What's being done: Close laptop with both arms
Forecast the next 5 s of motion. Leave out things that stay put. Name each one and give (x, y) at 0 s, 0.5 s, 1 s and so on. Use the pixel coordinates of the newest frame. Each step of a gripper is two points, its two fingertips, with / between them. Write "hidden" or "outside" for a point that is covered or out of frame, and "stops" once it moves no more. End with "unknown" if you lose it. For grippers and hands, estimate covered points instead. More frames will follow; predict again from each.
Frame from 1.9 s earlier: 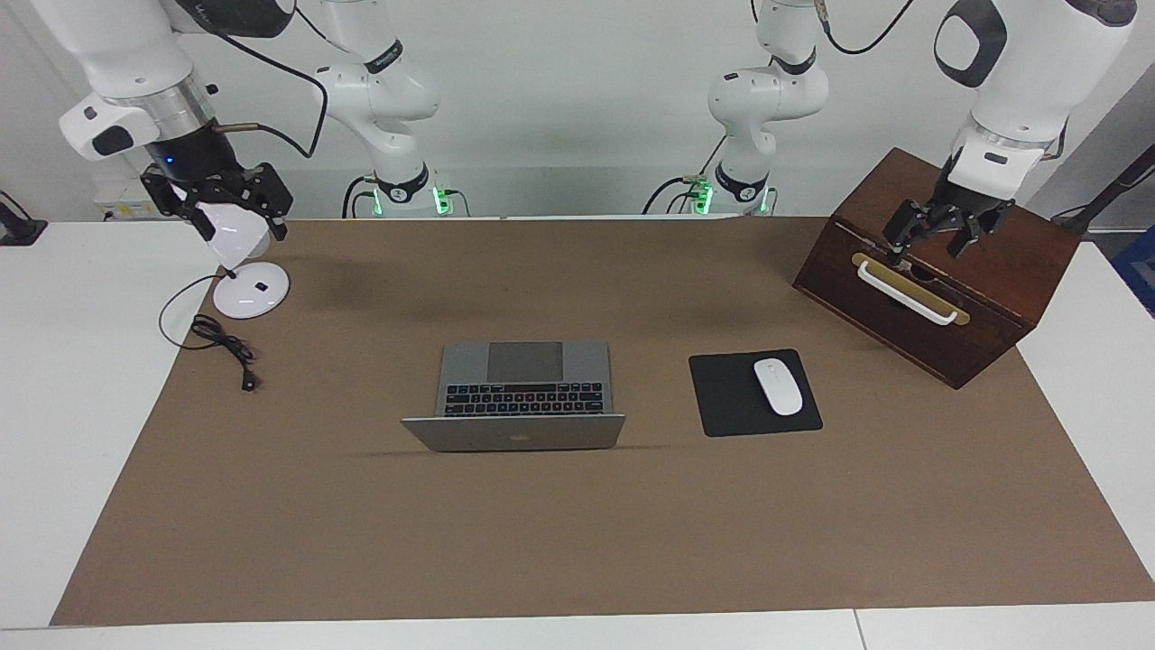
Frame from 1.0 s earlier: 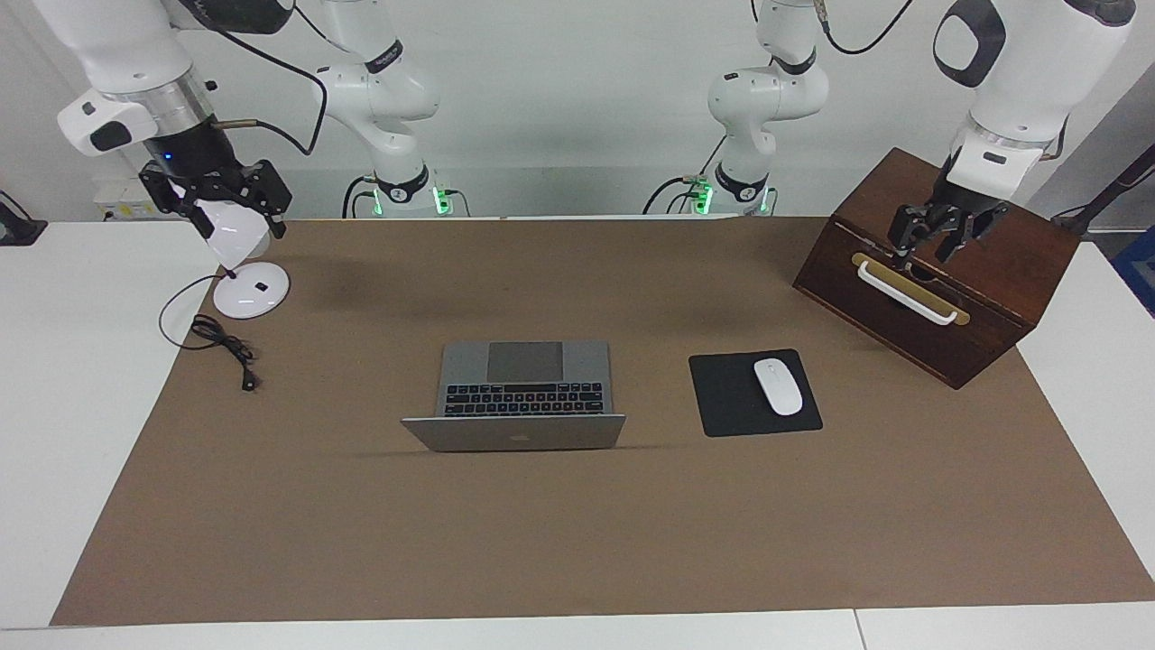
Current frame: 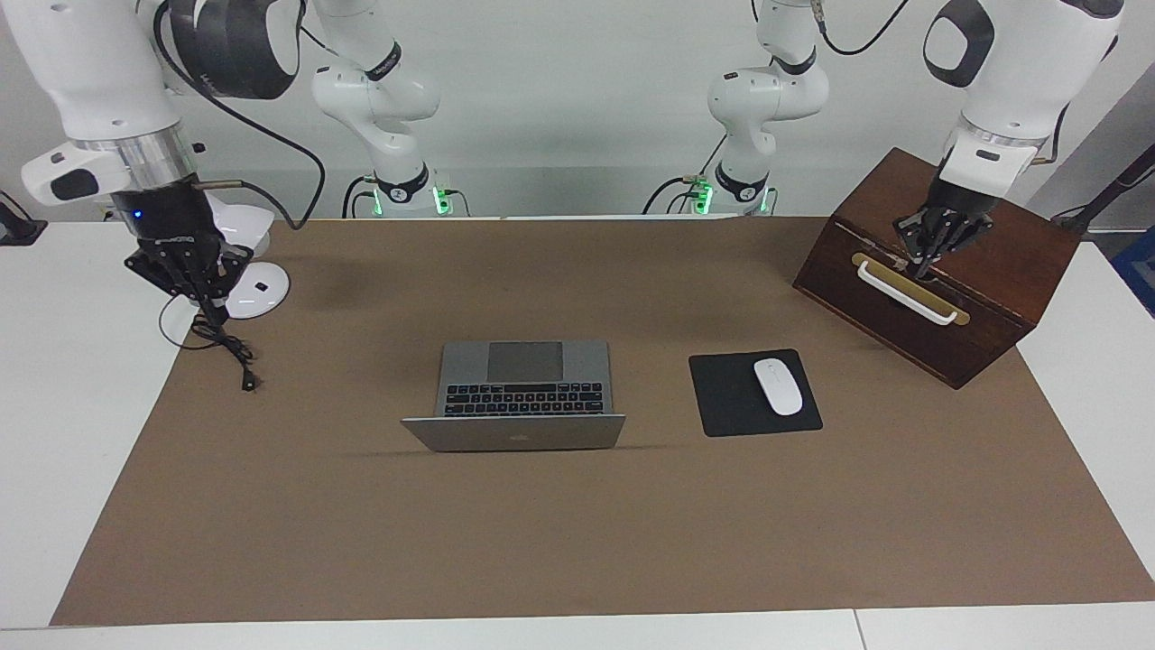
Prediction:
robot's left gripper: (918, 271)/(918, 271) (900, 273)/(901, 273) (799, 294)/(799, 294) (702, 284)/(702, 285) (644, 287)/(644, 287) (612, 318)/(612, 318) (605, 337)/(606, 337) (601, 350)/(601, 350) stops
robot's right gripper: (219, 321)/(222, 321) (228, 410)/(228, 410) (393, 442)/(393, 442) (488, 430)/(489, 430) (502, 454)/(502, 454) (505, 461)/(506, 461) (507, 454)/(507, 454) (504, 452)/(504, 452) (502, 448)/(502, 448) (512, 408)/(512, 408) (504, 385)/(504, 385)

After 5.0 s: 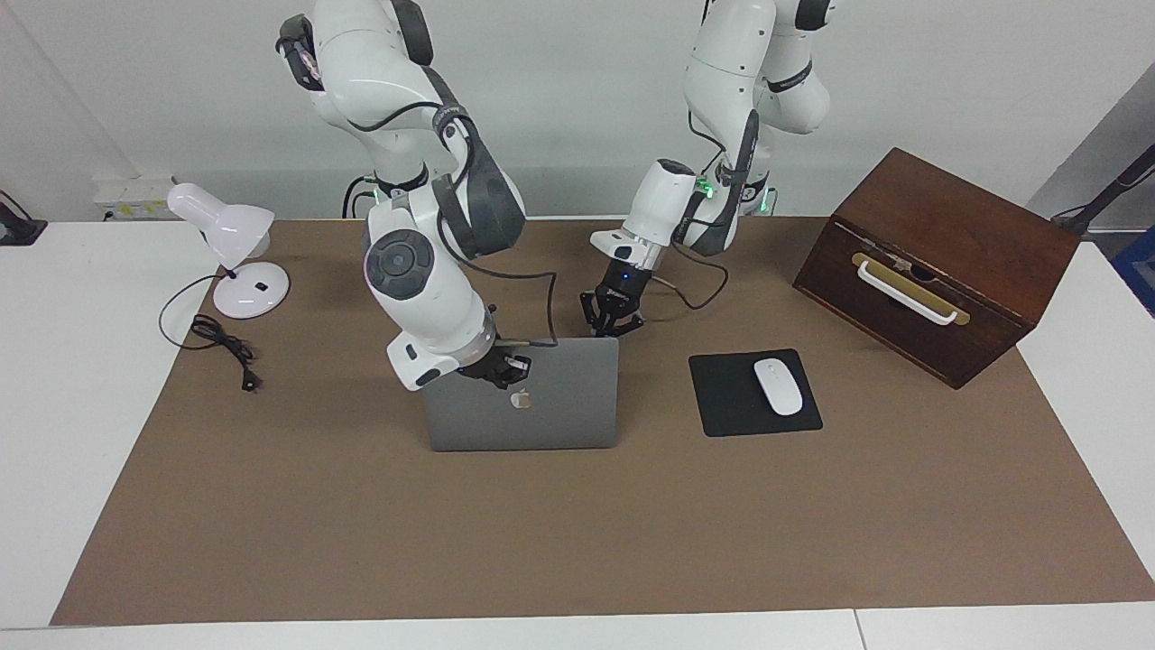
robot's left gripper: (594, 351)/(594, 351) (593, 351)/(594, 351) (593, 351)/(594, 351) (593, 351)/(594, 351) (593, 351)/(594, 351) (593, 351)/(594, 351) (595, 351)/(595, 351) (621, 337)/(622, 337) (673, 290)/(673, 290) (721, 263)/(737, 268) (779, 251)/(834, 260)
robot's right gripper: (503, 385)/(504, 385) (502, 386)/(502, 386) (501, 398)/(502, 399) (499, 400)/(500, 400) (499, 401)/(500, 401) (485, 404)/(485, 404) (434, 408)/(442, 408) (382, 416)/(437, 414) (318, 387)/(384, 383) (273, 343)/(339, 341) (243, 283)/(313, 281)

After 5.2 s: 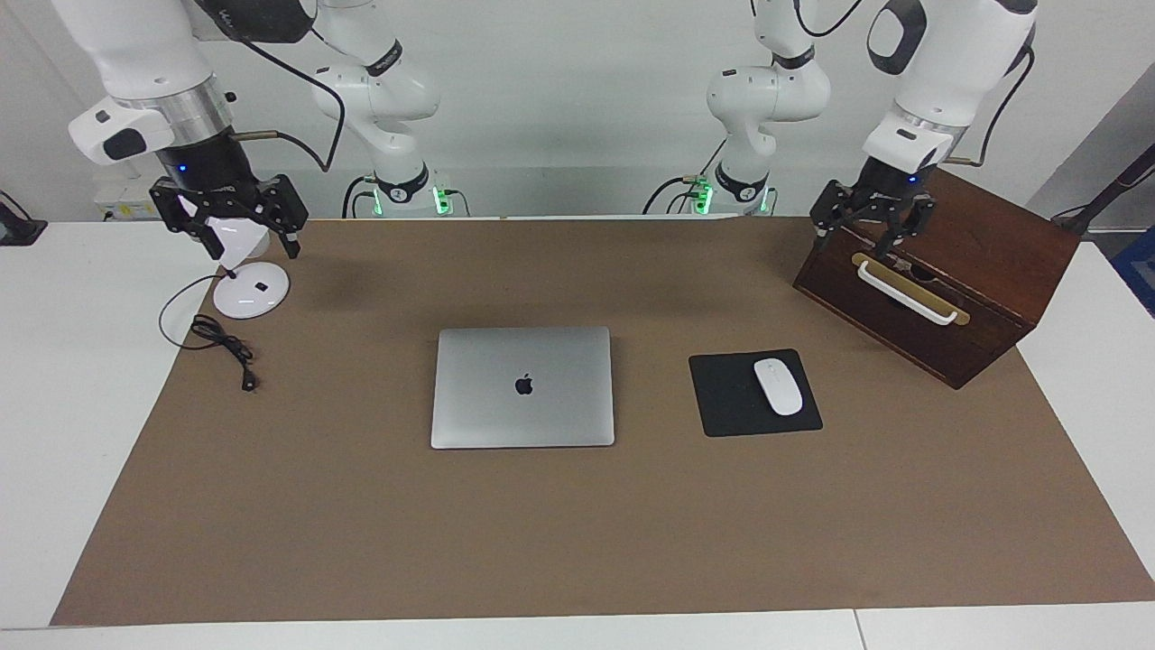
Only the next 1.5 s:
robot's left gripper: (821, 247)/(876, 253) (885, 240)/(943, 241) (897, 250)/(955, 250) (898, 260)/(955, 259)

